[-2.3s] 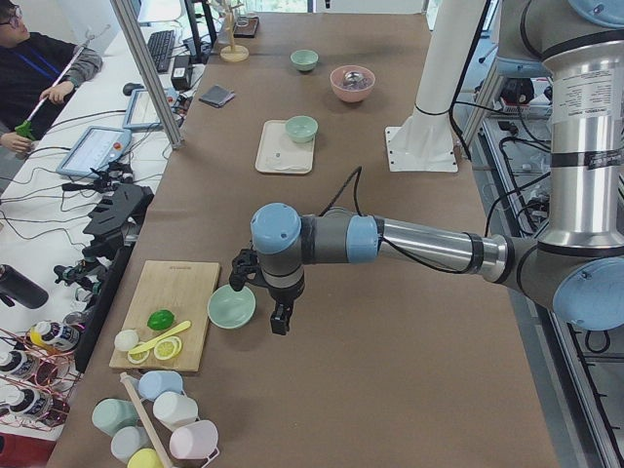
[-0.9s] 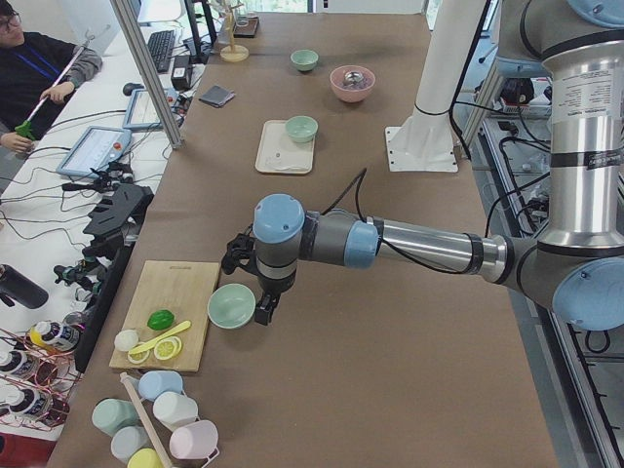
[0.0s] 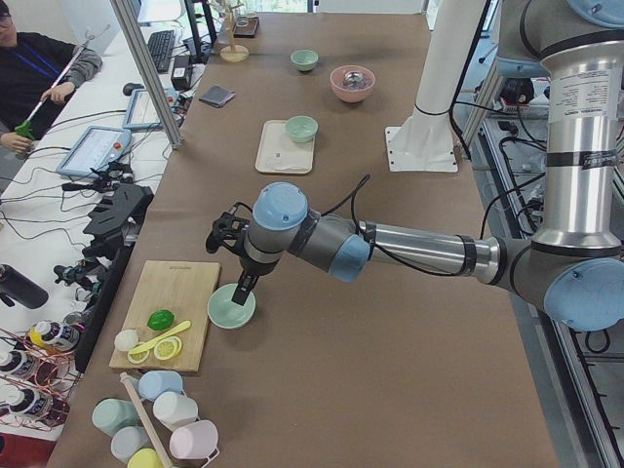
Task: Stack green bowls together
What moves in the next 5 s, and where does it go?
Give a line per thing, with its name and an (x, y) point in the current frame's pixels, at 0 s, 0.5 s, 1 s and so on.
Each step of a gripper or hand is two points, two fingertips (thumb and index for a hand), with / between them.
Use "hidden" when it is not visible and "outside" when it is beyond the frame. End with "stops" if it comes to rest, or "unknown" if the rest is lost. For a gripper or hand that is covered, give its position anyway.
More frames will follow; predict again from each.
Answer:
light green bowl: (231, 306) (231, 306) (231, 306) (231, 306) (231, 306) (231, 306) (230, 307) (230, 306) (233, 289) (236, 272) hidden
robot's left gripper: (239, 296)/(254, 264) (221, 275)/(236, 244) (206, 270)/(224, 241) (199, 287)/(217, 261) (202, 325)/(220, 299) (210, 338)/(227, 313) (221, 337)/(231, 320) (226, 335)/(231, 327) (228, 326)/(229, 325) (229, 288)/(230, 286) (242, 222)/(243, 221)

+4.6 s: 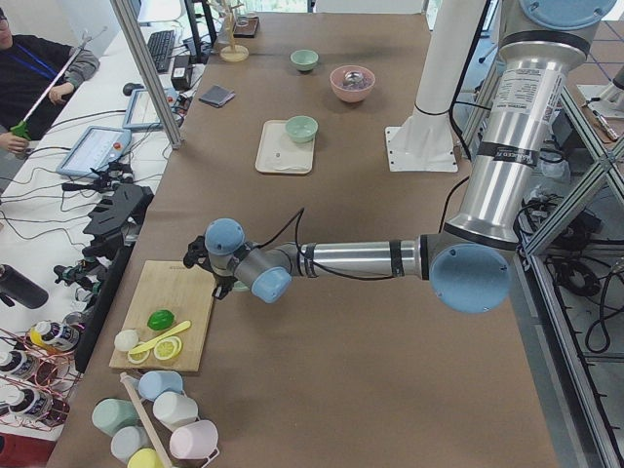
light green bowl: (236, 270) hidden hidden (291, 112) (296, 106) (298, 112) (300, 118) (301, 124) stops
robot's left gripper: (230, 282)/(230, 281) (245, 215)/(246, 214) (275, 155)/(275, 154) (293, 124)/(293, 123) (297, 120)/(297, 120) (301, 128)/(301, 127) (301, 133)/(301, 132) stops

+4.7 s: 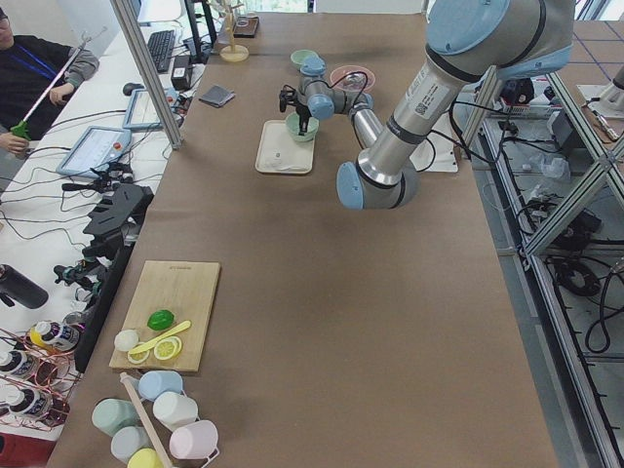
hand on the right: (48, 94)/(53, 102) (48, 94)/(53, 103) (48, 94)/(53, 103) (48, 94)/(54, 103) (48, 94)/(54, 103) (48, 94)/(54, 103) (48, 94)/(54, 103) (48, 94)/(54, 103) (48, 93)/(54, 102) (48, 91)/(54, 101) (46, 77)/(48, 84)
robot's left gripper: (302, 137)/(302, 136) (302, 136)/(302, 134) (300, 138)/(302, 123) (292, 141)/(299, 124) (269, 173)/(281, 153) (273, 246)/(282, 218) (271, 279)/(282, 251) stops
robot's right gripper: (310, 10)/(311, 3) (310, 10)/(311, 3) (311, 10)/(311, 3) (311, 11)/(312, 4) (311, 16)/(313, 9) (306, 28)/(307, 21) (304, 39)/(304, 31) (302, 52)/(302, 45) (303, 54)/(303, 50) stops

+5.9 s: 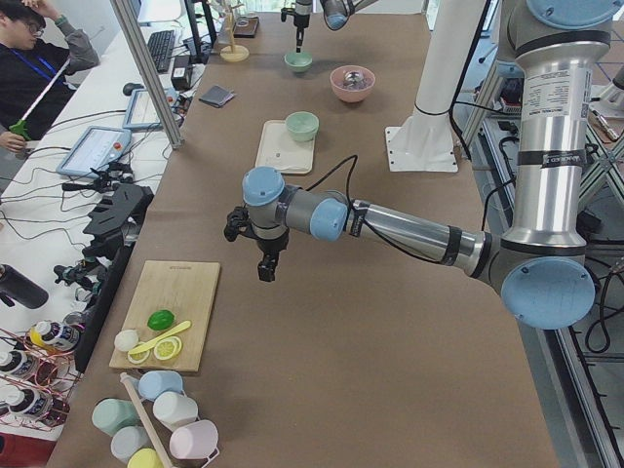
light green bowl: (298, 61) (273, 55) (267, 59) (271, 68) (279, 90) (286, 102) (294, 110) (301, 118) stops
hand on the right: (30, 7)/(21, 2) (30, 7)/(21, 2) (30, 8)/(21, 3) (30, 10)/(21, 4) (31, 7)/(22, 2) (34, 8)/(26, 3) (37, 9)/(30, 4) (41, 10)/(34, 6) (36, 12)/(28, 8) (31, 15)/(21, 10) (26, 17)/(15, 11)
robot's left gripper: (272, 280)/(283, 252) (276, 293)/(287, 264) (286, 341)/(297, 307) (308, 371)/(316, 333) (316, 375)/(322, 337) (324, 380)/(329, 341) stops
robot's right gripper: (293, 53)/(293, 53) (272, 47)/(273, 47) (267, 47)/(267, 46) (271, 58)/(272, 58) (279, 81)/(279, 81) (292, 100)/(292, 100) (299, 107)/(299, 107) stops

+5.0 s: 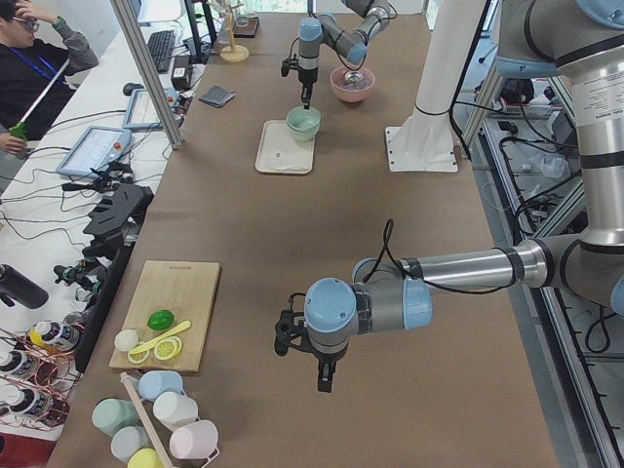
robot's right gripper: (302, 110)/(302, 109) (302, 110)/(302, 109) (299, 112)/(299, 111) (299, 112)/(299, 112) (299, 112)/(299, 111) (299, 111)/(299, 111) (293, 110)/(295, 105) (286, 100)/(290, 89) (282, 73)/(283, 62) (289, 42)/(290, 32) (308, 21)/(308, 11)

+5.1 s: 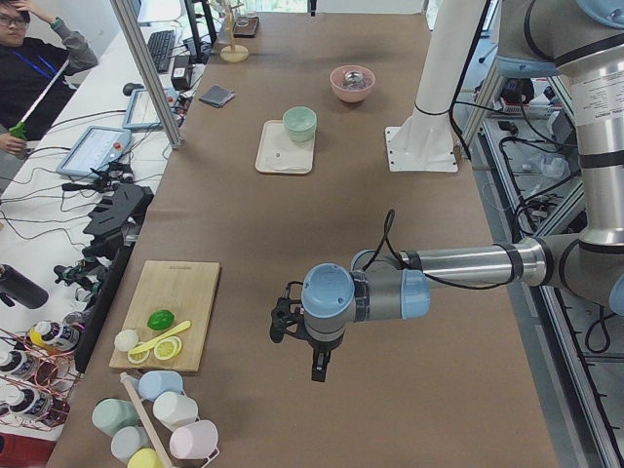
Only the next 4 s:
robot's left gripper: (320, 372)/(327, 334) (320, 372)/(327, 334) (312, 363)/(319, 325) (311, 350)/(318, 312) (308, 344)/(316, 307) (310, 347)/(317, 310) (314, 352)/(321, 315) (313, 351)/(320, 314) (309, 355)/(317, 318)

